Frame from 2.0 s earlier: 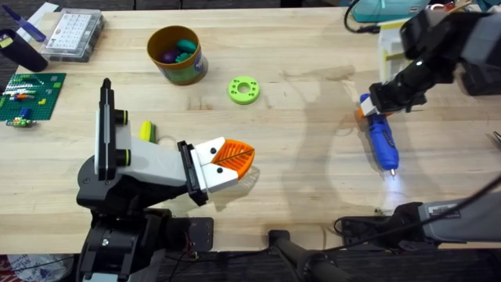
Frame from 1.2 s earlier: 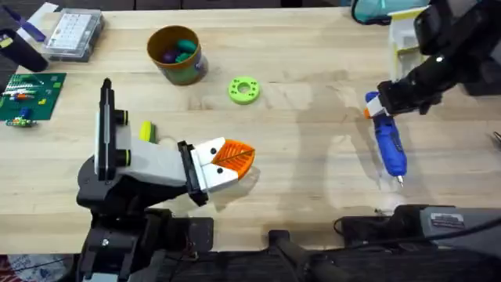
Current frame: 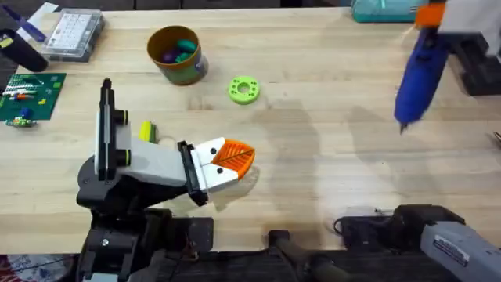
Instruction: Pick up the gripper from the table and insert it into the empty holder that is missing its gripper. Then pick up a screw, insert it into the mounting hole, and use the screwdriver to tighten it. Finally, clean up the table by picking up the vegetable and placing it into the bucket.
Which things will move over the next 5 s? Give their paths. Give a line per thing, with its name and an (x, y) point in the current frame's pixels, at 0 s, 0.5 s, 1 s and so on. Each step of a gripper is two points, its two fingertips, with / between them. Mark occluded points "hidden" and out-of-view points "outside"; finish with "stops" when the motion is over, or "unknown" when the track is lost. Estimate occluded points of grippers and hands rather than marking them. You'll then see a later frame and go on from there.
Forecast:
blue electric screwdriver: (421, 66) (389, 47) (312, 46) (242, 52) (204, 58) (179, 67) (177, 71) (175, 76) (177, 78) stops
robot's right gripper: (424, 13)/(425, 13) outside outside (209, 7)/(209, 5) (160, 18)/(161, 16) (139, 43)/(139, 41) (143, 50)/(143, 48) (143, 58)/(143, 56) (144, 61)/(144, 60) (148, 67)/(148, 66) (145, 66)/(145, 65)

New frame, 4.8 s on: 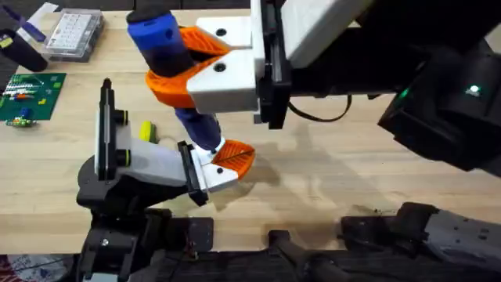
robot's right gripper: (148, 67)/(148, 65) (144, 71)/(144, 70) (136, 60)/(136, 58) (141, 67)/(141, 65) (142, 66)/(142, 65) (144, 65)/(145, 63) (147, 64)/(148, 62) (151, 65)/(151, 63) (147, 60)/(148, 59) (148, 63)/(149, 61) (151, 66)/(152, 65)

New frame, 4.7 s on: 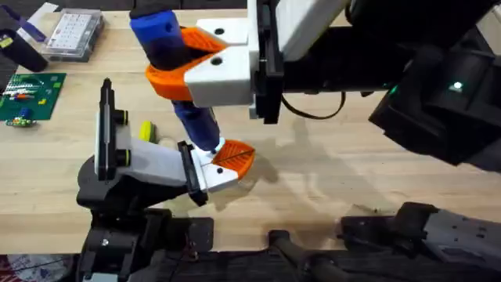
blue electric screwdriver: (178, 78) (180, 79) (183, 80) (185, 81) (186, 82) (188, 83) (206, 70) (229, 54) (256, 41) (294, 41) (301, 43)
robot's right gripper: (148, 63)/(149, 62) (152, 66)/(152, 65) (158, 69)/(158, 67) (158, 69)/(159, 68) (160, 71)/(161, 70) (162, 73)/(162, 72) (153, 62)/(154, 60) outside (242, 11)/(243, 9) (273, 35)/(273, 34) (285, 40)/(285, 40)

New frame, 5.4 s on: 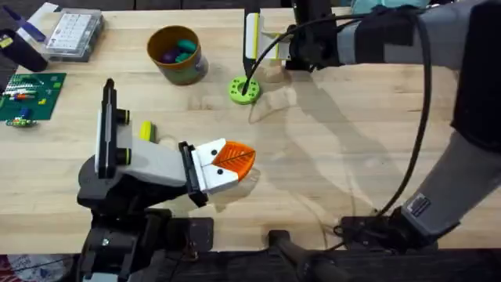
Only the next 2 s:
robot's right gripper: (285, 50)/(285, 49) (286, 54)/(286, 53) (285, 59)/(287, 43) (287, 69)/(295, 35) (298, 43)/(326, 5)

